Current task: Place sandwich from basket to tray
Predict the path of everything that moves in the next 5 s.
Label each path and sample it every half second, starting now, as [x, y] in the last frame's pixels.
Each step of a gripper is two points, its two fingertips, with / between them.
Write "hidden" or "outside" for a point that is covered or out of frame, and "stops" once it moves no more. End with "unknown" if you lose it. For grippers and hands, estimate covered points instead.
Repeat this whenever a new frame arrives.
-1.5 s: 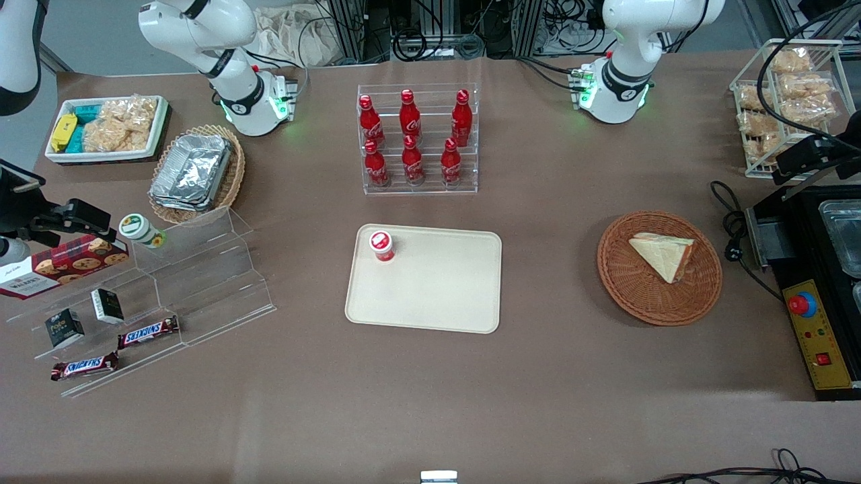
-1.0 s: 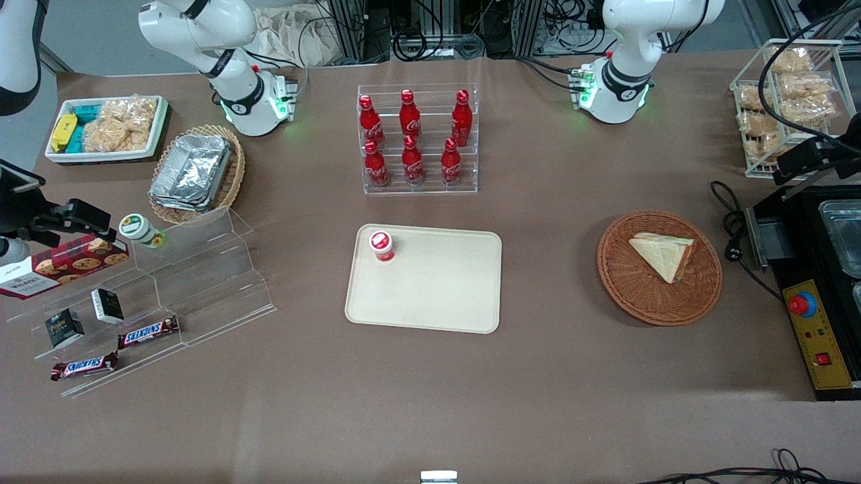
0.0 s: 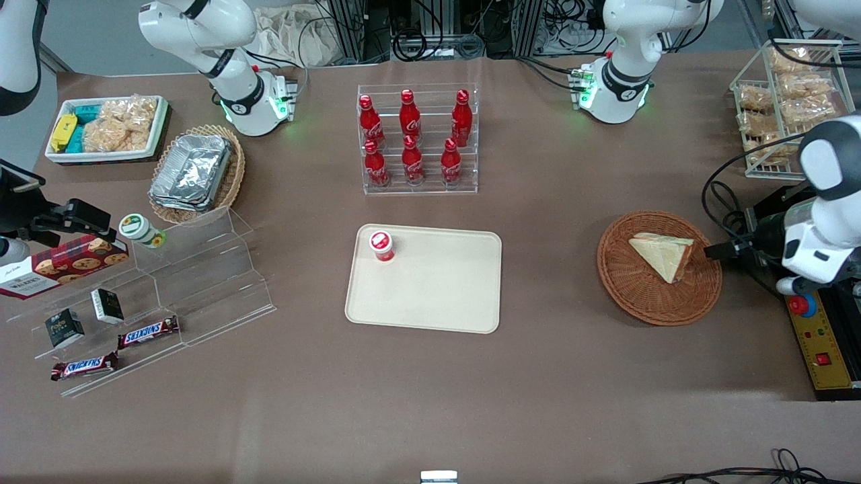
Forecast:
wrapped triangular sandwich: [663, 254] [663, 254] [663, 254] [665, 265] [694, 253] [681, 193] hidden hidden hidden hidden [484, 263]
right gripper: [708, 255]/[706, 247] [686, 262]/[685, 252] [665, 268]/[665, 257] [674, 275]/[672, 264] [706, 260]/[702, 251] [686, 192]/[681, 180] [571, 189]/[564, 178] [522, 230]/[517, 218] [483, 270]/[480, 258] [485, 273]/[483, 258] [504, 265]/[501, 249]

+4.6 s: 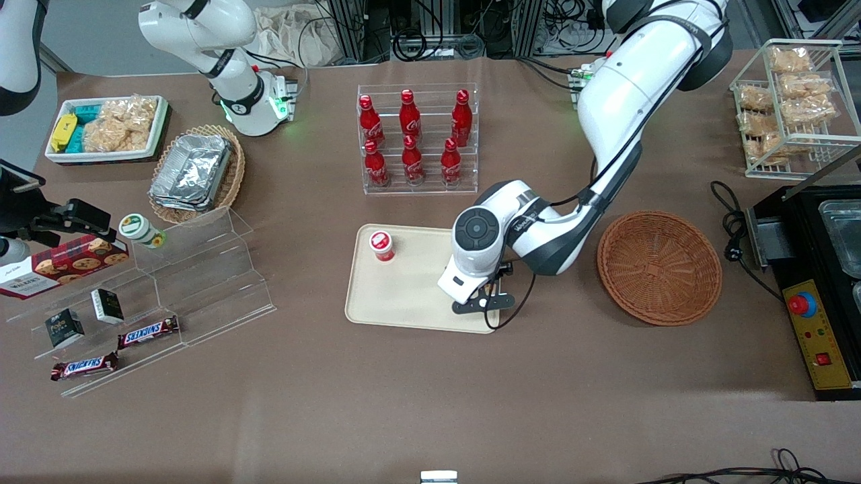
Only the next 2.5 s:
right gripper: [486, 273]/[483, 258] [508, 263]/[506, 247] [582, 253]/[577, 240] [653, 231]/[649, 218] [721, 208]/[720, 193] [757, 196]/[757, 180]

